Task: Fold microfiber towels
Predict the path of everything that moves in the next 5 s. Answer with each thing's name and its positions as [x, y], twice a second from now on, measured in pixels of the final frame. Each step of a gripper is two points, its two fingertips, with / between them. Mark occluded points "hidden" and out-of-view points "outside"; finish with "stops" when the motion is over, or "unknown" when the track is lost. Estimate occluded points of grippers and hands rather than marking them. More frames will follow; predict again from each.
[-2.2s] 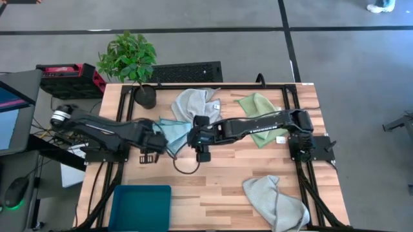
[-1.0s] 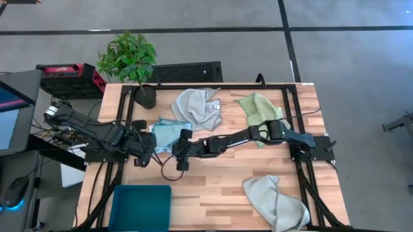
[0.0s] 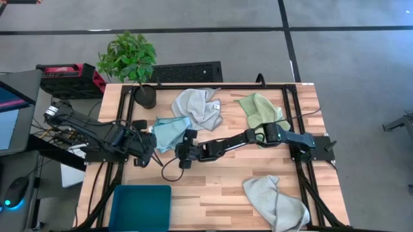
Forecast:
robot's right gripper: [179, 146]/[179, 143] [178, 146]/[178, 145] [178, 148]/[179, 142] [178, 146]/[179, 142] [178, 149]/[179, 142] [177, 144]/[179, 137] [180, 143]/[182, 136] [177, 145]/[179, 137] [178, 142]/[179, 134] [179, 142]/[181, 135] [180, 138]/[181, 138]

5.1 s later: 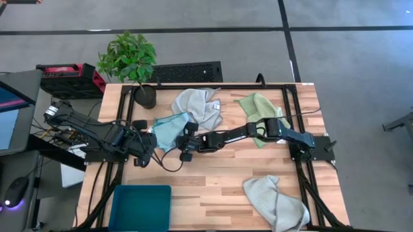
light blue microfiber towel: [170, 131] [171, 133] [171, 135] [172, 137] [174, 139] stops
robot's left gripper: [151, 141]/[151, 146] [151, 141]/[151, 146] [153, 142]/[154, 147] [160, 144]/[160, 149] [165, 145]/[165, 149] [164, 142]/[164, 146] stops
robot's right gripper: [180, 139]/[180, 138] [179, 141]/[179, 141] [182, 146]/[182, 146] [183, 148]/[183, 148] [183, 148]/[183, 147] [183, 148]/[183, 148] [183, 148]/[183, 148] [183, 150]/[183, 150] [185, 154]/[185, 154] [192, 154]/[192, 154] [195, 153]/[195, 153]

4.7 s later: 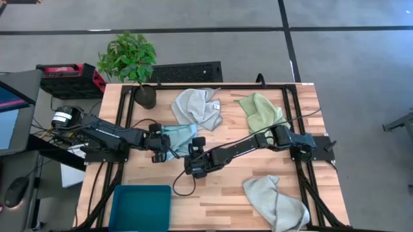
robot's left gripper: [162, 142]/[163, 146] [163, 143]/[163, 147] [164, 151]/[164, 153] [164, 151]/[164, 153] [164, 148]/[164, 149] [164, 146]/[164, 148] [165, 156]/[165, 156] [167, 156]/[167, 156] [173, 151]/[173, 156] [173, 153]/[173, 159] [172, 159]/[172, 164]
robot's right gripper: [193, 154]/[193, 154] [195, 153]/[195, 153] [199, 149]/[199, 149] [200, 151]/[200, 147] [197, 152]/[197, 142] [200, 151]/[199, 141] [216, 144]/[216, 134] [223, 135]/[225, 123] [228, 132]/[230, 120] stops

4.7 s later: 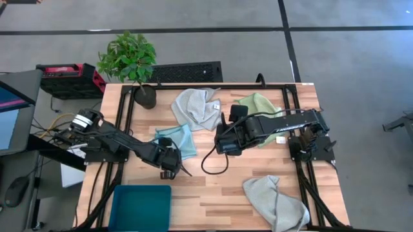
light blue microfiber towel: [176, 143] [176, 144] [176, 145] [173, 150] [161, 168] [155, 179] [149, 190] [147, 198] [146, 204] [146, 207] [146, 209]
robot's left gripper: [173, 156]/[173, 162] [172, 159]/[172, 165] [170, 161]/[170, 161] [165, 160]/[165, 160] [150, 176]/[150, 176] [138, 193]/[138, 193] [136, 208]/[136, 208] [136, 219]/[136, 219] [136, 222]/[136, 223] [136, 219]/[135, 225] [162, 202]/[161, 207]

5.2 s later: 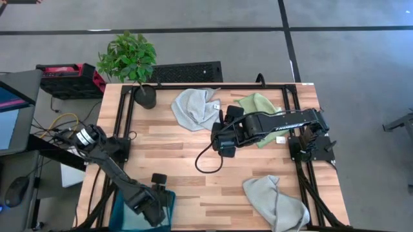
green microfiber towel: [263, 119] [263, 119] [263, 119] [263, 119] [263, 119] [263, 119] [263, 119] [262, 120] [257, 125] [251, 131] [251, 131]
robot's right gripper: [221, 134]/[224, 122] [222, 135]/[224, 123] [233, 145]/[235, 133] [247, 140]/[255, 132] [248, 146]/[256, 139] [252, 149]/[260, 143] [252, 149]/[259, 143] [250, 151]/[256, 145] [236, 159]/[241, 152] [225, 169]/[228, 161] [233, 157]/[238, 149]

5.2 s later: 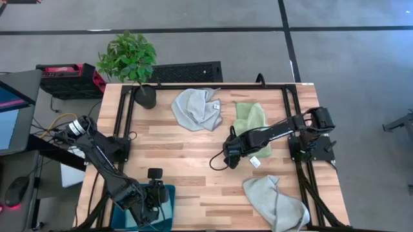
green microfiber towel: [251, 131] [243, 137] [242, 138] [241, 139] [241, 139] [241, 139] [240, 140] [236, 140] stops
robot's left gripper: [168, 189]/[168, 195] [168, 189]/[168, 195] [169, 189]/[168, 195] [169, 189]/[168, 195] [169, 189]/[168, 195] [169, 189]/[168, 195] [170, 187]/[170, 193] [179, 179]/[180, 185] [197, 166]/[197, 171] [200, 161]/[200, 166] [204, 155]/[204, 160]
robot's right gripper: [233, 158]/[239, 150] [222, 171]/[226, 163] [219, 174]/[222, 165] [218, 177]/[219, 166] [218, 172]/[219, 162] [220, 164]/[220, 162] [219, 164]/[219, 164] [220, 162]/[220, 162] [222, 154]/[222, 153] [222, 151]/[222, 150] [221, 147]/[222, 146]

